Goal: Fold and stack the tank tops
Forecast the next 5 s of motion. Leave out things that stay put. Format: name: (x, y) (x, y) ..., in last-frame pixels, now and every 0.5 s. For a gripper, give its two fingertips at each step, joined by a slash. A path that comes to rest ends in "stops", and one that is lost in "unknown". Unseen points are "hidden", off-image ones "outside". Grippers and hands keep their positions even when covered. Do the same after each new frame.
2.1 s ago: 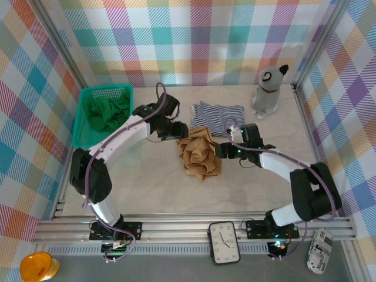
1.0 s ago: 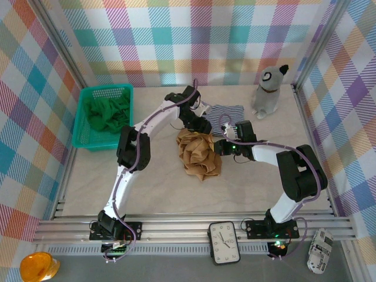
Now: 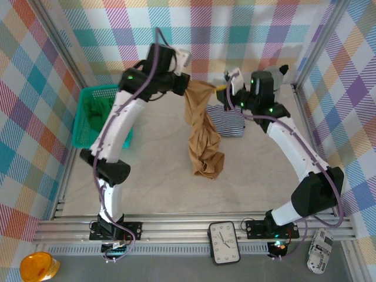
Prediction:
brown tank top: (203, 130) (161, 94) (173, 154) (185, 160) (185, 163) (185, 163) (185, 163) (185, 163) (186, 162) (187, 144) (187, 110)
robot's left gripper: (186, 81)/(186, 81) (145, 60)/(146, 60) (200, 155)/(200, 155) (210, 183)/(219, 187) (186, 171)/(195, 173) (186, 173)/(194, 175) (163, 170)/(169, 171) (181, 169)/(189, 170) (180, 174)/(181, 174) (169, 127)/(169, 127) (135, 81)/(135, 81)
robot's right gripper: (215, 91)/(216, 90) (194, 55)/(194, 55) (218, 136)/(218, 135) (240, 167)/(241, 166) (242, 175)/(243, 174) (241, 174)/(242, 172) (240, 172)/(241, 171) (239, 172)/(240, 171) (239, 172)/(240, 171) (245, 141)/(246, 140) (253, 70)/(254, 69)

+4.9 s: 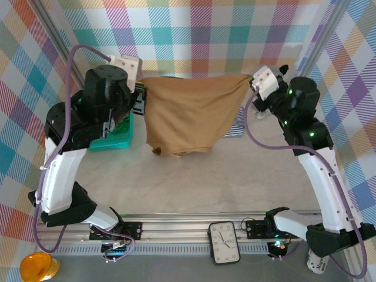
brown tank top: (189, 112) (178, 103) (166, 68) (170, 126) (179, 155) (187, 159) (194, 163) (196, 165) (197, 166) (196, 167) (195, 169)
rectangular analog clock: (224, 243) (224, 243) (224, 243) (224, 243) (224, 243) (225, 244) (227, 244) (227, 248) stops
robot's left gripper: (139, 84)/(139, 84) (114, 62)/(115, 62) (105, 45)/(105, 45) (130, 138)/(130, 138) (157, 182)/(157, 182) (189, 211)/(189, 211) (207, 227)/(207, 227) (211, 219)/(217, 230) (173, 156)/(184, 159) (160, 174)/(170, 176) (155, 191)/(166, 191)
robot's right gripper: (253, 80)/(254, 79) (229, 47)/(230, 47) (224, 32)/(225, 31) (226, 127)/(227, 126) (237, 151)/(238, 151) (247, 153)/(247, 153) (258, 150)/(259, 149) (259, 149)/(264, 143) (245, 140)/(256, 137) (226, 153)/(234, 156) (216, 157)/(224, 159)

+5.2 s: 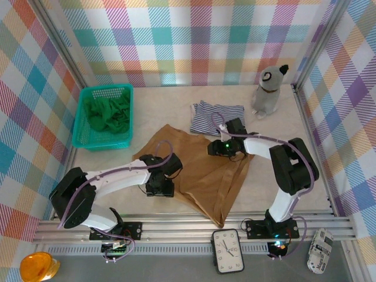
robot's left gripper: (157, 194)/(168, 194) (155, 158)/(167, 158) (151, 171)/(162, 171) (155, 184)/(167, 183) (144, 167)/(155, 166) (145, 171)/(156, 170) (142, 171)/(153, 171) (142, 172)/(154, 171) (140, 180)/(151, 179) (138, 178)/(149, 176) (152, 193)/(162, 191)
robot's right gripper: (208, 152)/(216, 152) (215, 155)/(225, 156) (220, 158)/(229, 160) (216, 148)/(224, 147) (219, 162)/(225, 162) (231, 165)/(235, 166) (252, 166)/(256, 168) (229, 165)/(236, 166) (235, 179)/(240, 181) (230, 174)/(239, 177) (225, 188)/(236, 187)

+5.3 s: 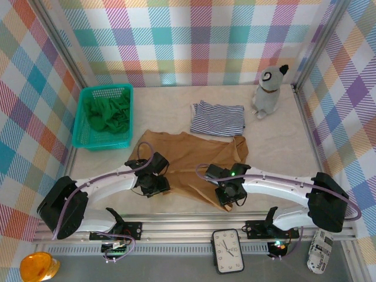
brown tank top: (189, 167) (189, 167) (189, 167) (188, 165) (193, 156) (181, 140) (182, 109) (181, 140) (183, 151) stops
robot's left gripper: (157, 193)/(166, 189) (161, 192)/(164, 191) (162, 192)/(162, 192) (158, 186)/(158, 186) (147, 149)/(147, 149) (130, 124)/(130, 124) (133, 98)/(133, 98) (149, 166)/(149, 166) (163, 176)/(167, 176) (137, 190)/(146, 187) (132, 198)/(141, 195)
robot's right gripper: (224, 200)/(234, 195) (222, 206)/(229, 200) (222, 209)/(229, 204) (229, 196)/(230, 196) (234, 141)/(235, 141) (238, 100)/(238, 100) (229, 74)/(230, 74) (231, 153)/(232, 153) (235, 164)/(236, 164) stops

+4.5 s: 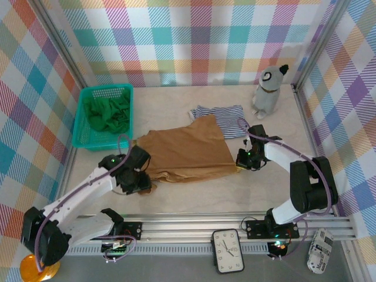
brown tank top: (185, 153) (185, 153) (185, 153) (185, 154) (186, 157) (186, 158) (184, 159) (183, 159) (182, 159) (173, 168) (169, 170)
robot's left gripper: (137, 189)/(147, 187) (132, 199)/(141, 195) (131, 185)/(135, 183) (124, 170)/(124, 169) (129, 178)/(133, 177) (133, 190)/(141, 187) (122, 182)/(122, 182) (137, 159)/(146, 156) (184, 154)/(191, 153) (170, 170)/(177, 170) (197, 128)/(205, 127)
robot's right gripper: (238, 166)/(238, 166) (238, 165)/(238, 165) (239, 163)/(240, 163) (239, 167)/(239, 167) (235, 185)/(236, 185) (236, 187)/(237, 188) (237, 173)/(247, 177) (233, 132)/(244, 135) (226, 125)/(236, 126) (226, 120)/(238, 121) (227, 117)/(238, 118)

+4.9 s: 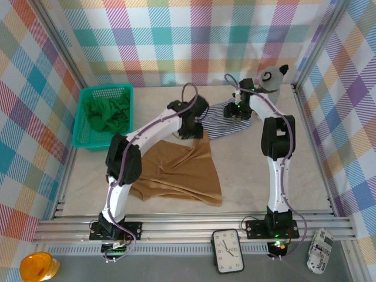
folded striped tank top: (222, 119) (221, 118) (219, 109) (217, 105) stops
robot's left gripper: (190, 138)/(198, 138) (204, 127)/(209, 126) (198, 116)/(203, 115) (196, 108)/(202, 106) (198, 136)/(207, 136) (210, 181)/(219, 183) (212, 191)/(221, 195) (213, 199)/(217, 201) (203, 192)/(203, 192) (179, 190)/(180, 190) (178, 191)/(178, 191)
robot's right gripper: (226, 116)/(237, 117) (227, 124)/(239, 125) (223, 114)/(234, 116) (222, 108)/(233, 110) (205, 122)/(214, 120) (198, 134)/(205, 133) (200, 138)/(200, 138) (209, 132)/(209, 132) (209, 124)/(212, 123) (204, 143)/(213, 140) (208, 149)/(215, 147)

